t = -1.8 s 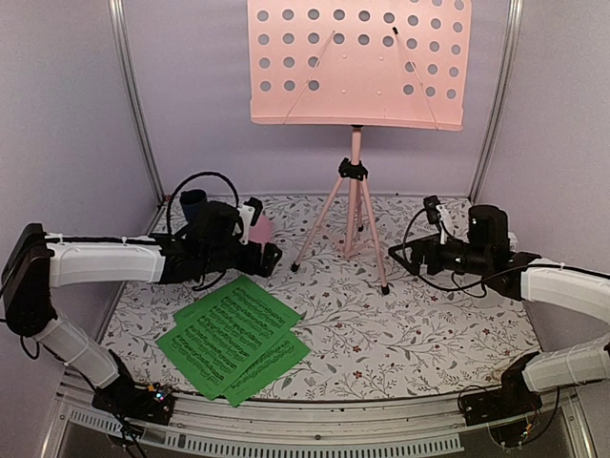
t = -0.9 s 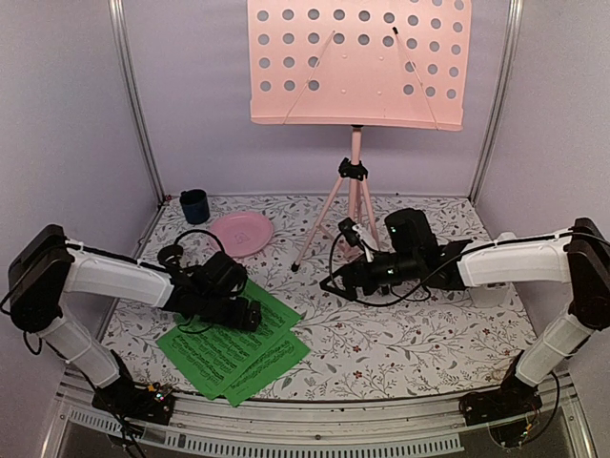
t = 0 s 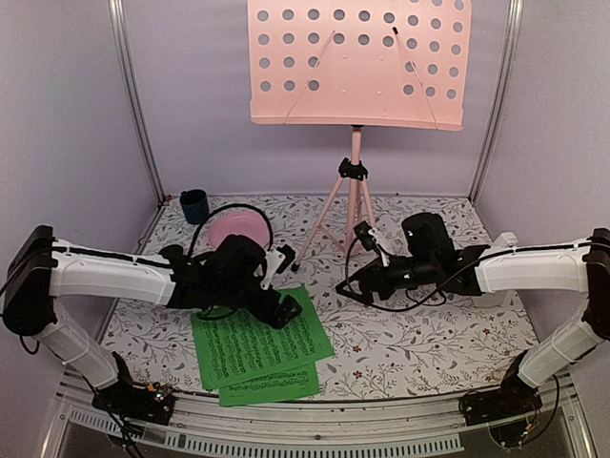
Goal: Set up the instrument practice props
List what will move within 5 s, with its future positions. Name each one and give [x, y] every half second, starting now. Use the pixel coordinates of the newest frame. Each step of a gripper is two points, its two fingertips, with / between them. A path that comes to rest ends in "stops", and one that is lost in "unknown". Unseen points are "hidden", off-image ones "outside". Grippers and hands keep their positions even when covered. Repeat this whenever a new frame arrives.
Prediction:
green sheet music with dense notes: [260, 338] [260, 338] [260, 338] [260, 338] [261, 337] [261, 337] [264, 328] [270, 313] [275, 298] [286, 288] [306, 279]
robot's left gripper: [270, 290]/[299, 311] [214, 294]/[243, 291] [191, 303]/[215, 290] [185, 315]/[205, 300] [197, 314]/[207, 303] [202, 311]/[212, 302] [211, 307]/[211, 307] [230, 278]/[230, 278] [240, 269]/[240, 269] [239, 269]/[239, 269] [237, 254]/[237, 254]
robot's right gripper: [337, 290]/[355, 278] [324, 313]/[340, 302] [305, 323]/[319, 314] [298, 329]/[311, 321] [298, 329]/[310, 321] [299, 328]/[310, 320] [300, 327]/[313, 318] [334, 297]/[347, 280] [364, 300]/[373, 272] [366, 297]/[374, 267] [365, 276]/[365, 274]

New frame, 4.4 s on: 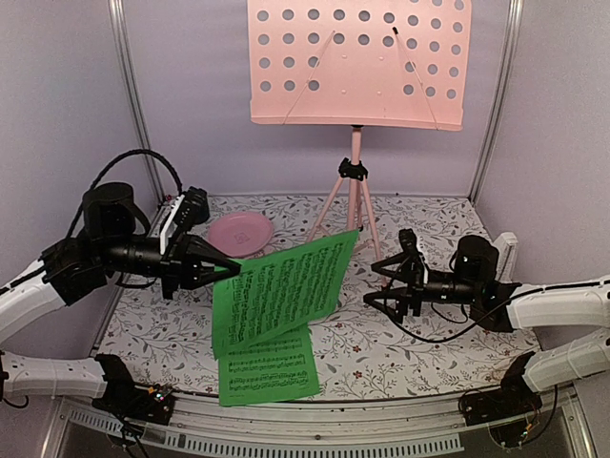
green sheet music with dense notes: [280, 290] [300, 282] [320, 273] [340, 276] [352, 296] [344, 304] [329, 300] [332, 226] [334, 205] [382, 126] [403, 88]
robot's left gripper: [240, 269]/[240, 269] [238, 261]/[238, 261] [241, 240]/[254, 259] [263, 227]/[274, 260] [301, 239]/[303, 283] [322, 264]/[317, 302] [326, 279]/[326, 279] [293, 203]/[293, 203] [282, 183]/[282, 183] [280, 120]/[288, 133] [269, 66]/[291, 74]
robot's right gripper: [365, 298]/[373, 268] [363, 285]/[363, 269] [368, 249]/[368, 249] [371, 266]/[371, 265] [364, 293]/[364, 293] [364, 302]/[364, 301] [368, 289]/[369, 263] [392, 258]/[405, 215] [372, 223]/[384, 196] [420, 122]/[420, 121] [463, 69]/[464, 69]

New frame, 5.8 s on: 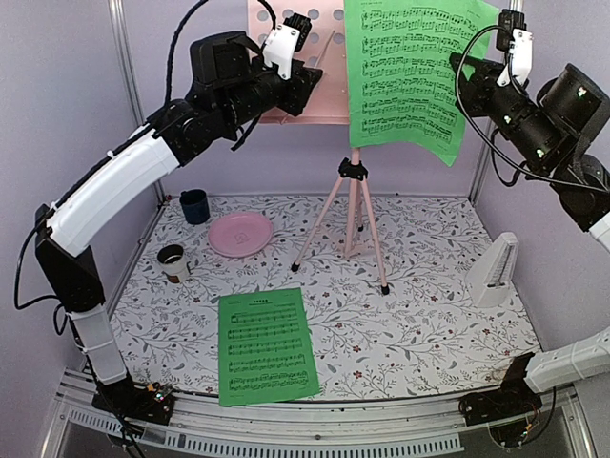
green sheet music with dense notes: [414, 67] [415, 61] [410, 53] [373, 44] [336, 43] [319, 43] [307, 45] [300, 46] [301, 44] [305, 46] [307, 47]
robot's left gripper: [303, 67]/[320, 75] [308, 75]/[309, 76] [307, 75]/[308, 75] [312, 75]/[313, 75] [315, 75]/[315, 75] [315, 75]/[316, 75] [315, 74]/[316, 75] [309, 68]/[321, 75] [291, 56]/[320, 74] [214, 52]/[238, 56] [220, 74]/[240, 76]
robot's right gripper: [452, 56]/[452, 56] [450, 44]/[451, 44] [457, 27]/[458, 27] [413, 18]/[414, 18] [373, 12]/[374, 12] [357, 16]/[358, 16] [348, 18]/[348, 18] [342, 20]/[342, 20] [339, 17]/[347, 15] [335, 22]/[363, 16] [348, 30]/[382, 25]

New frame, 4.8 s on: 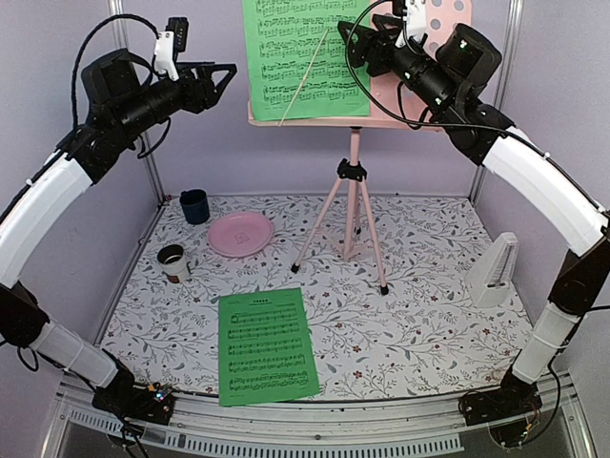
robot's left gripper: [215, 67]/[235, 69] [222, 82]/[242, 84] [218, 162]/[238, 165] [211, 261]/[229, 260] [208, 303]/[229, 295] [209, 315]/[228, 306] [220, 307]/[234, 298] [228, 304]/[244, 294] [233, 309]/[246, 294] [240, 308]/[254, 290] [234, 306]/[243, 297]
robot's right gripper: [341, 25]/[375, 19] [361, 35]/[395, 32] [381, 75]/[406, 72] [354, 215]/[372, 208] [319, 304]/[336, 298] [297, 315]/[311, 310] [289, 313]/[300, 309] [285, 312]/[297, 308] [283, 312]/[295, 308] stops

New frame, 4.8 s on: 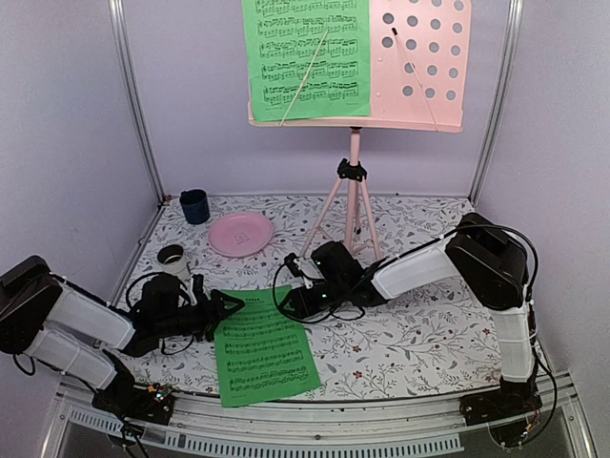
green sheet music with title: [264, 346] [261, 333] [247, 282] [268, 257] [288, 242] [309, 226] [324, 201] [321, 143] [315, 98] [314, 73] [328, 48]
robot's left gripper: [233, 320]/[244, 304] [244, 293]/[244, 293] [239, 254]/[239, 254] [245, 233]/[245, 233] [259, 209]/[260, 217] [268, 216]/[269, 220] [280, 191]/[280, 191] [277, 126]/[277, 126] [271, 81]/[271, 81] [274, 53]/[274, 53] [287, 21]/[287, 21]
robot's right gripper: [280, 311]/[291, 307] [293, 313]/[312, 306] [324, 273]/[342, 260] [337, 272]/[347, 248] [346, 226]/[346, 226] [363, 199]/[363, 199] [378, 172]/[394, 155] [420, 69]/[446, 69] [398, 58]/[424, 55] [404, 56]/[413, 54] [409, 53]/[410, 53]

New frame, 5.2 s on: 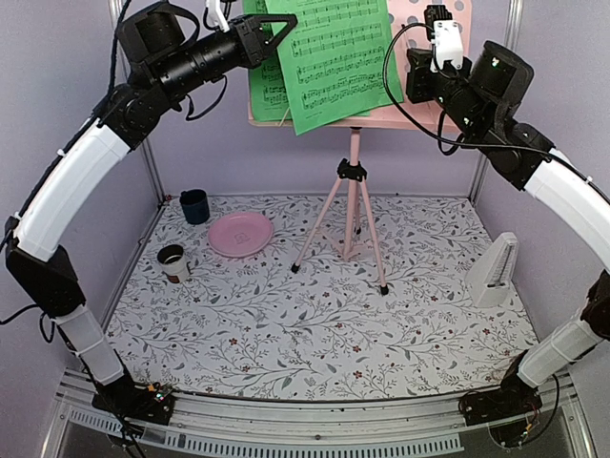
green sheet music with title: [334, 40] [357, 45] [381, 55] [384, 48] [385, 47] [387, 45] [389, 49] [389, 49] [385, 49] [389, 47] [399, 48]
robot's left gripper: [293, 21]/[293, 21] [316, 27]/[316, 27] [337, 39]/[337, 39] [340, 31]/[340, 31] [343, 32]/[343, 32] [340, 32]/[347, 34] [340, 34]/[351, 37] [342, 36]/[347, 37] [342, 33]/[346, 34] [340, 32]/[348, 35] [332, 31]/[350, 36]
robot's right gripper: [409, 53]/[410, 53] [401, 51]/[401, 51] [394, 51]/[394, 51] [390, 51]/[391, 51] [381, 53]/[391, 50] [403, 36]/[425, 31] [443, 31]/[464, 30] [447, 35]/[465, 34] [430, 42]/[438, 41] [438, 40]/[439, 40] [451, 45]/[452, 45]

